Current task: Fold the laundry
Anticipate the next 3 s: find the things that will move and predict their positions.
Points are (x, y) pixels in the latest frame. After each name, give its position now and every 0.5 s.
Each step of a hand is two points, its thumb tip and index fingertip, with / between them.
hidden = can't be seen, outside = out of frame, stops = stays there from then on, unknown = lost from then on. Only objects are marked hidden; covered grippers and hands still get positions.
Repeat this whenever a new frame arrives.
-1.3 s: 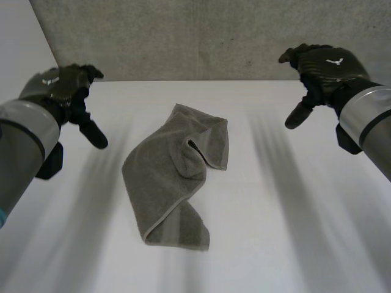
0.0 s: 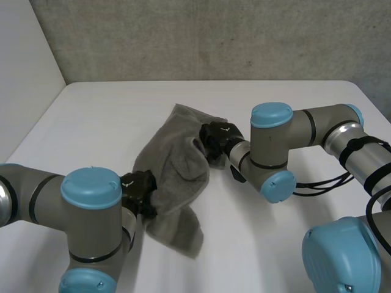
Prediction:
gray towel: (177, 174) (161, 176) (145, 177) (156, 160) (219, 147) (223, 173) (170, 201)
left robot hand: (153, 214)/(153, 197) (148, 194)/(152, 167) (142, 174)/(150, 137) (125, 203)/(134, 145) (116, 212)/(125, 142) (106, 193)/(110, 125) (95, 183)/(95, 114)
right robot hand: (210, 160)/(205, 150) (227, 162)/(211, 134) (245, 164)/(217, 118) (222, 128)/(207, 101) (250, 101)/(240, 89) (217, 121)/(205, 107) (142, 146)/(131, 128)

